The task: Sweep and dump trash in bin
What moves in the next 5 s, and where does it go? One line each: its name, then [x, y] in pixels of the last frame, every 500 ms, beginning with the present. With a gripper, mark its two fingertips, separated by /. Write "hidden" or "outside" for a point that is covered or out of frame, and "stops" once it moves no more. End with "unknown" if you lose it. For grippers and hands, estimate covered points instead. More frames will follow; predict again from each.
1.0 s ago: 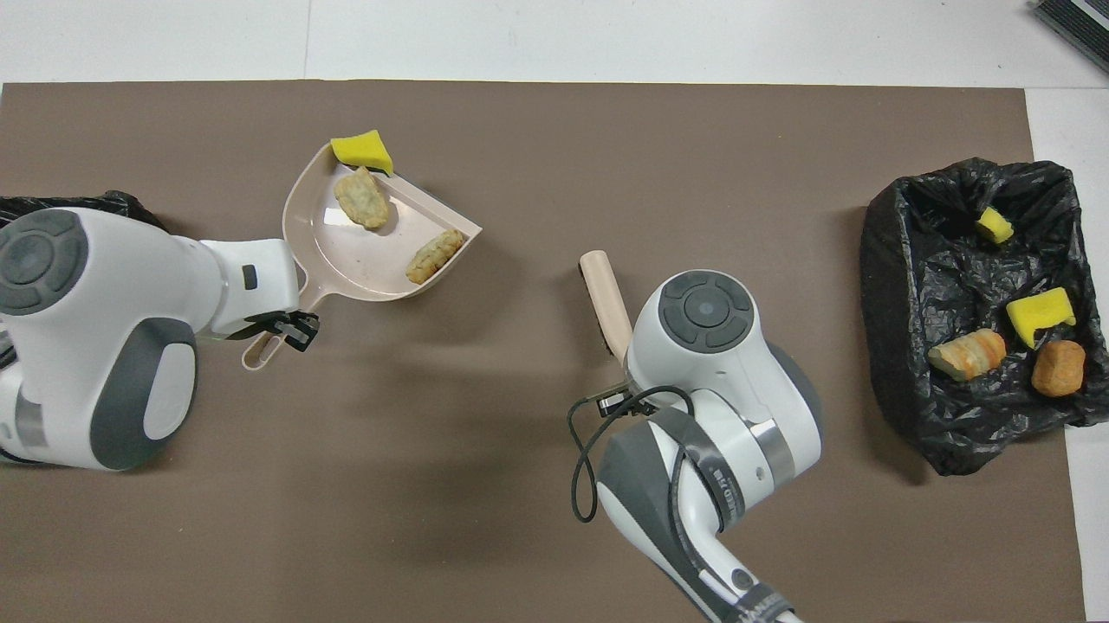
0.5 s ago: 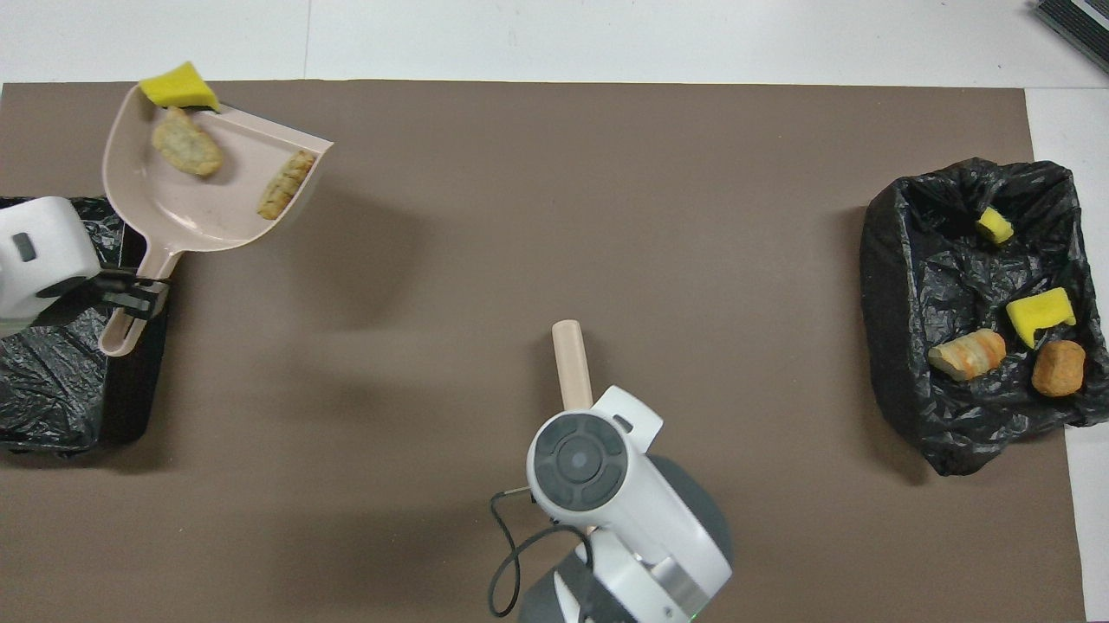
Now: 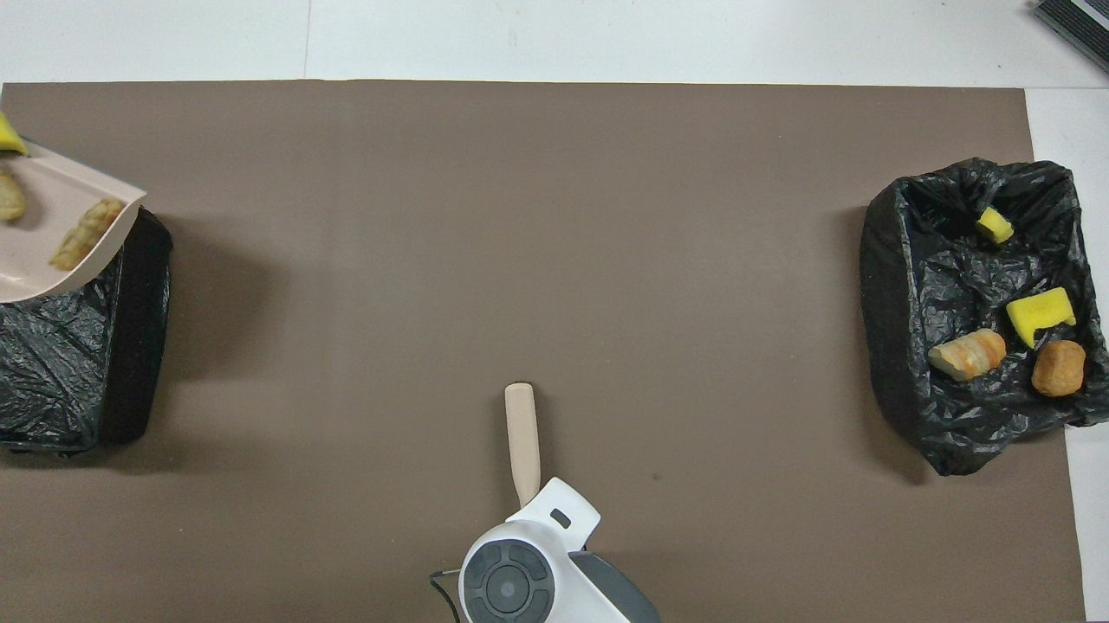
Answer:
beige dustpan: [24, 237] [2, 331] hidden hidden [24, 239] [169, 207] [382, 219] [516, 252] [544, 279] [549, 282] [553, 287]
yellow sponge piece: [0, 133] [0, 237] [2, 254] hidden hidden hidden hidden [0, 239] stops
pale bread chunk: [0, 194] hidden hidden hidden hidden [7, 275] hidden [7, 275] stops
striped bread roll: [87, 232] [17, 342] [2, 369] [70, 374] [76, 372] [76, 372] hidden [76, 372] stops
robot's left gripper: outside outside outside outside outside [120, 301]/[91, 289] [403, 297]/[377, 298] [552, 333]/[530, 338] [561, 359]/[540, 360] [569, 355]/[539, 359] [507, 303]/[443, 320]
robot's right gripper: [543, 546]/[525, 548] [578, 521]/[514, 523] [668, 415]/[587, 424] [824, 315]/[737, 330] [947, 285]/[855, 293] outside/[1010, 280] outside/[1018, 285] stops

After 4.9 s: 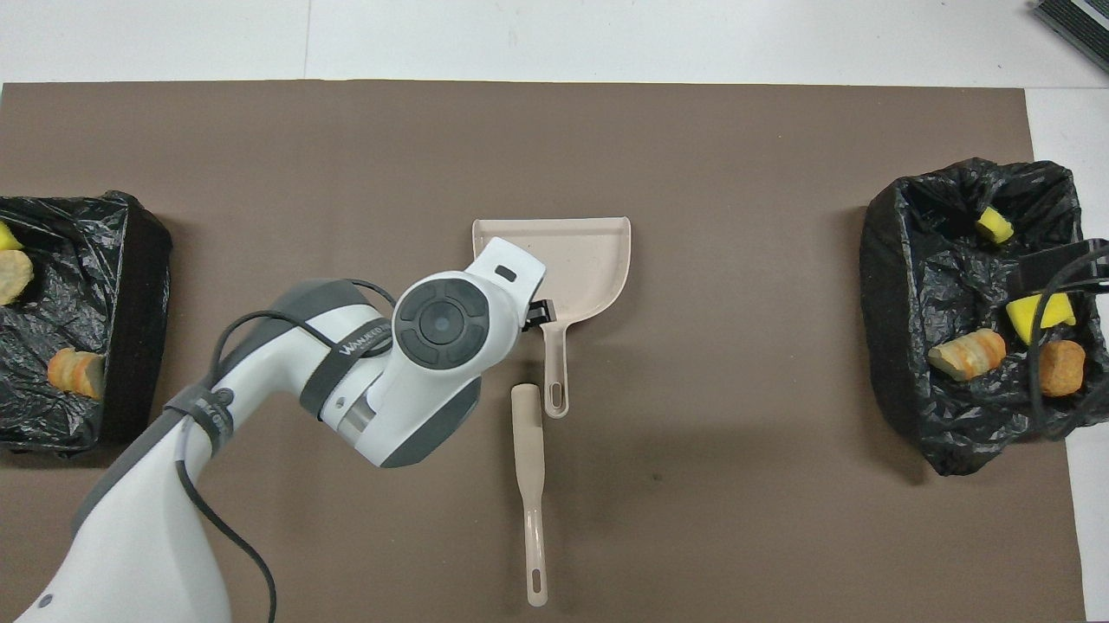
robot's left gripper: [536, 318]/[472, 333] [413, 279]/[340, 294] [262, 300]/[173, 303] [139, 293]/[35, 300] [98, 337]/outside [104, 334]/outside [115, 330]/[12, 331] [103, 335]/outside stops
robot's right gripper: outside/[1016, 286] outside/[1016, 286] outside/[1016, 286] outside/[1016, 286] outside/[1016, 286] outside/[1016, 286] outside/[1016, 286] outside/[1016, 286] [1104, 284]/[1001, 287] [1098, 284]/[996, 288] [1097, 289]/[994, 293]

